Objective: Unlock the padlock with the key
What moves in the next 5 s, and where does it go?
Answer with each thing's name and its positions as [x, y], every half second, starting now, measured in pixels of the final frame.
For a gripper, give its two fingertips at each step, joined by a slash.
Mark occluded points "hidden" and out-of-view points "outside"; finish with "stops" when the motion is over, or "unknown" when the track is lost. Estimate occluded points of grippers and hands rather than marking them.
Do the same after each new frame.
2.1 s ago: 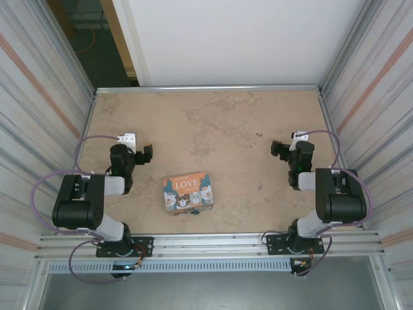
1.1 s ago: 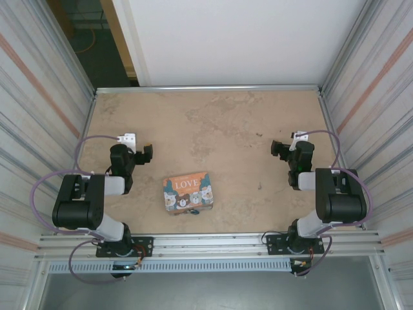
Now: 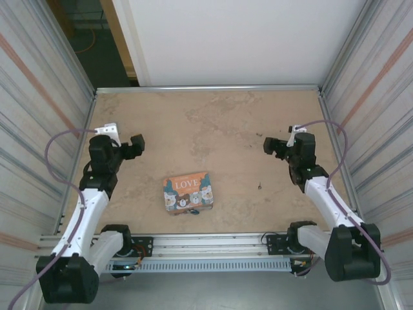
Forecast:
orange LOVE tin box: [188, 193] [188, 193] [188, 193] [188, 193] [188, 193] [189, 192] [193, 189] [199, 174] [204, 158] [207, 151] [209, 148]
small blue padlock: [194, 212] [194, 212] [194, 212] [194, 212] [194, 212] [195, 211] [196, 207] [201, 192] [200, 174] [201, 167] [202, 163]
robot's left gripper: [116, 140]/[139, 136] [130, 166]/[150, 158] [142, 181]/[158, 171] [155, 195]/[171, 185] [162, 202]/[177, 193] [168, 202]/[180, 194] [172, 200]/[183, 192] [179, 182]/[190, 175] [185, 155]/[196, 149] [188, 146]/[199, 140] [186, 142]/[198, 135]
robot's right gripper: [269, 140]/[291, 143] [245, 161]/[264, 164] [223, 178]/[242, 179] [207, 185]/[225, 185] [202, 187]/[219, 188] [198, 188]/[211, 190] [201, 185]/[213, 186] [209, 171]/[219, 173] [214, 160]/[224, 163] [216, 152]/[226, 156] [219, 145]/[233, 149]

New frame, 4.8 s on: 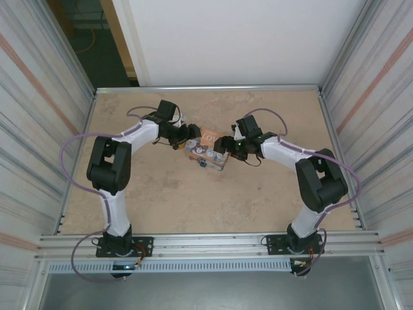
robot's left gripper: [188, 144]/[200, 137] [175, 135]/[188, 129] [159, 148]/[174, 143] [152, 160]/[168, 154] [148, 159]/[165, 154] [148, 160]/[165, 155] [148, 160]/[165, 154] [148, 160]/[165, 155] [148, 160]/[165, 155] [149, 159]/[165, 152] [164, 150]/[174, 140]
robot's right gripper: [216, 149]/[228, 153] [231, 146]/[244, 150] [249, 168]/[263, 172] [256, 178]/[270, 185] [259, 182]/[273, 190] [258, 185]/[269, 190] [256, 184]/[262, 187] [257, 186]/[260, 187] [258, 186]/[258, 186] [256, 178]/[256, 178] [246, 159]/[247, 159]

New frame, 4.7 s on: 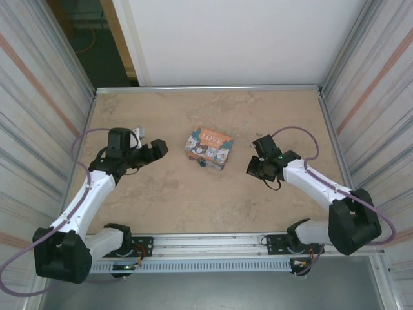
robot's left gripper: [153, 155]/[167, 148] [169, 146]/[176, 133] [188, 144]/[188, 127] [199, 146]/[196, 129] [199, 143]/[197, 130] [197, 140]/[197, 136] [197, 140]/[197, 140] [186, 136]/[186, 136] [181, 145]/[181, 144] stops
robot's right gripper: [254, 171]/[254, 171] [242, 155]/[242, 155] [223, 137]/[223, 137] [202, 134]/[202, 134] [196, 139]/[196, 139] [196, 138]/[196, 138] [198, 139]/[200, 139] [208, 150]/[217, 142] [192, 164]/[197, 152] [185, 157]/[188, 149] [181, 155]/[183, 149]

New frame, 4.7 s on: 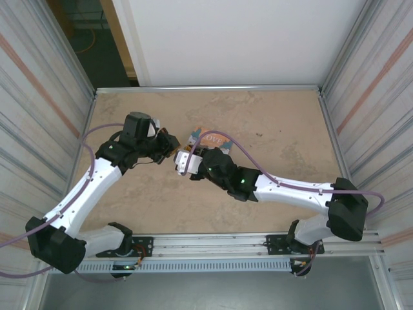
small silver key: hidden hidden hidden hidden [192, 119] [191, 119] [189, 118] [189, 121] [189, 126] stops
robot's left gripper: [181, 146]/[181, 145] [181, 146]/[181, 146] [176, 145]/[180, 140] [157, 119]/[163, 113] [175, 109]/[178, 107] [187, 112]/[189, 109] [189, 112]/[190, 112] [188, 115]/[188, 115] [191, 120]/[191, 120] stops
robot's right gripper: [183, 157]/[186, 149] [180, 154]/[182, 150] [184, 148]/[184, 148] [202, 131]/[202, 131] [199, 123]/[199, 123] [192, 121]/[193, 121] [191, 120]/[191, 120] [201, 122]/[206, 117] [196, 126]/[198, 122] [192, 128]/[194, 125] [190, 130]/[192, 127]

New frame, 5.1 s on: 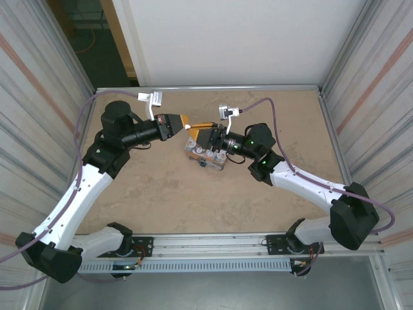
small silver key: [188, 127] [187, 127] [186, 127] [186, 127] [199, 131] [212, 139] [214, 143] [214, 145] stops
robot's left gripper: [188, 120]/[188, 120] [188, 121]/[189, 121] [187, 121]/[187, 121] [185, 122]/[186, 122] [168, 121]/[176, 120] [169, 153]/[180, 151] [184, 163]/[196, 164] [192, 163]/[203, 165] stops
robot's right gripper: [190, 130]/[192, 127] [187, 130]/[188, 127] [186, 131]/[187, 129] [187, 131]/[187, 131] [201, 133]/[201, 133] [213, 143]/[213, 143] [218, 147]/[218, 147] [217, 149]/[217, 149] [213, 148]/[213, 148] stops

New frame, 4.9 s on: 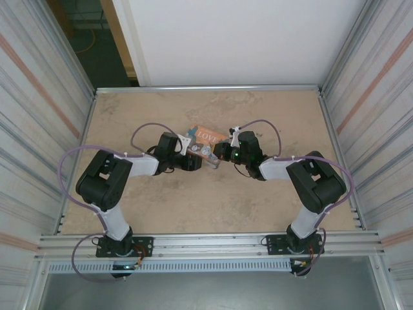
small silver key: [211, 145] [211, 145] [211, 145] [211, 145] [211, 143] [217, 150] [221, 164] [219, 173] [215, 173] [212, 169] [212, 167]
robot's left gripper: [194, 161]/[202, 163] [195, 161]/[203, 163] [199, 162]/[206, 164] [199, 161]/[204, 162] [199, 162]/[203, 162] [202, 163]/[206, 162] [204, 163]/[208, 161] stops
robot's right gripper: [212, 148]/[212, 148] [212, 148]/[212, 148] [212, 148]/[212, 148] [212, 148]/[212, 148] [211, 148]/[211, 148] [219, 149]/[219, 149] [223, 166]/[223, 166] [222, 177]/[222, 177] [219, 177]/[219, 177] [215, 171]/[215, 171] [214, 170]/[214, 170]

